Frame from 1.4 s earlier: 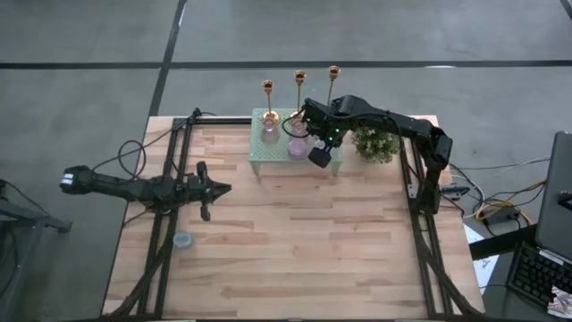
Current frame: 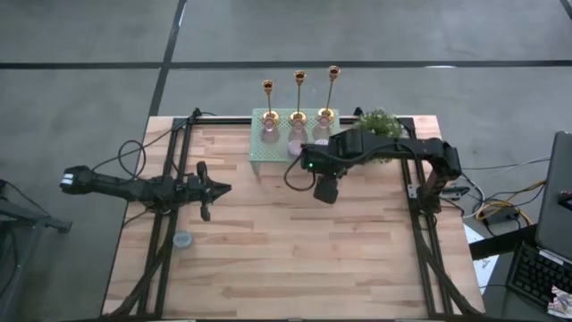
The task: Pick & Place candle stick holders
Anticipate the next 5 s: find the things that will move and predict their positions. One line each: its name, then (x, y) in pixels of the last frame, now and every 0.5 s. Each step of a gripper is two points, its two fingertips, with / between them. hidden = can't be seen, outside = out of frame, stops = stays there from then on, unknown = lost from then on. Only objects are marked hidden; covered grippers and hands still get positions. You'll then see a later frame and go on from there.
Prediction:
robot's right gripper: (324, 181)/(327, 171) (317, 189)/(317, 188) (311, 199)/(311, 199) (318, 206)/(318, 206) (331, 196)/(331, 196) (340, 197)/(340, 197) (350, 194)/(350, 194) (354, 195)/(354, 194) stops

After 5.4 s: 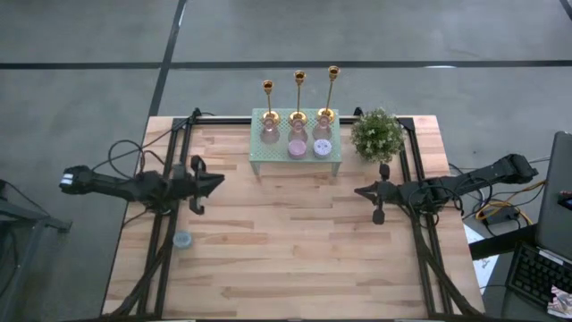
robot's left gripper: (226, 177)/(226, 179) (227, 186)/(226, 187) (244, 189)/(242, 204) (218, 215)/(220, 234) (194, 231)/(197, 251) (186, 234)/(190, 254) (181, 233)/(185, 253) (183, 236)/(187, 254) (185, 239)/(191, 256) stops

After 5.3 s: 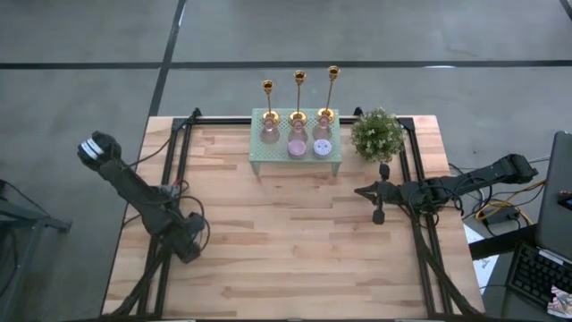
blue round candle tin: (194, 236) hidden hidden (245, 177) (268, 158) (269, 155) (269, 151) hidden hidden hidden hidden
robot's left gripper: (188, 237)/(195, 252) (205, 229)/(212, 244) (224, 206)/(234, 218) (247, 173)/(258, 182) (267, 154)/(278, 163) (266, 149)/(279, 158) (263, 143)/(277, 151) stops

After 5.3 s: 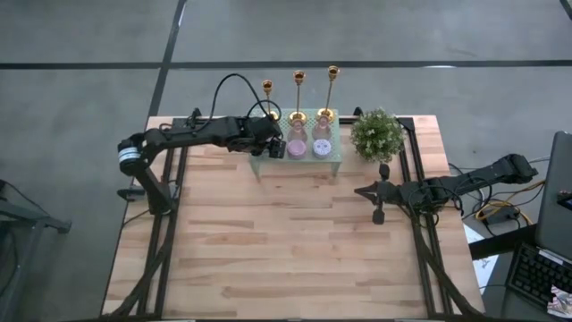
robot's left gripper: (260, 146)/(276, 149) (260, 145)/(277, 149) (259, 145)/(278, 149) (253, 142)/(272, 145) (261, 145)/(268, 147) (268, 149)/(268, 149) (266, 174)/(266, 175) (238, 186)/(238, 187) (221, 186)/(221, 186) (216, 186)/(216, 186) (221, 184)/(221, 184)

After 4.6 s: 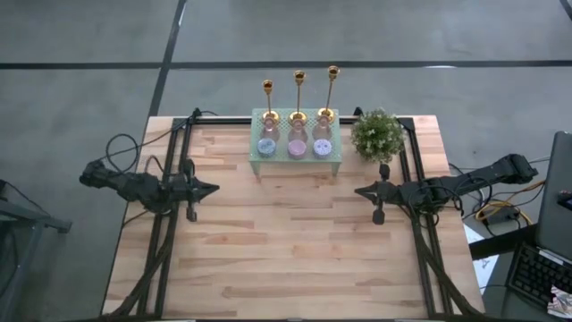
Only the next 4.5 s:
robot's right gripper: (354, 191)/(354, 191) (354, 191)/(354, 191) (354, 191)/(354, 191) (354, 191)/(354, 191) (360, 188)/(360, 188) (366, 194)/(366, 194) (363, 197)/(363, 197) stops

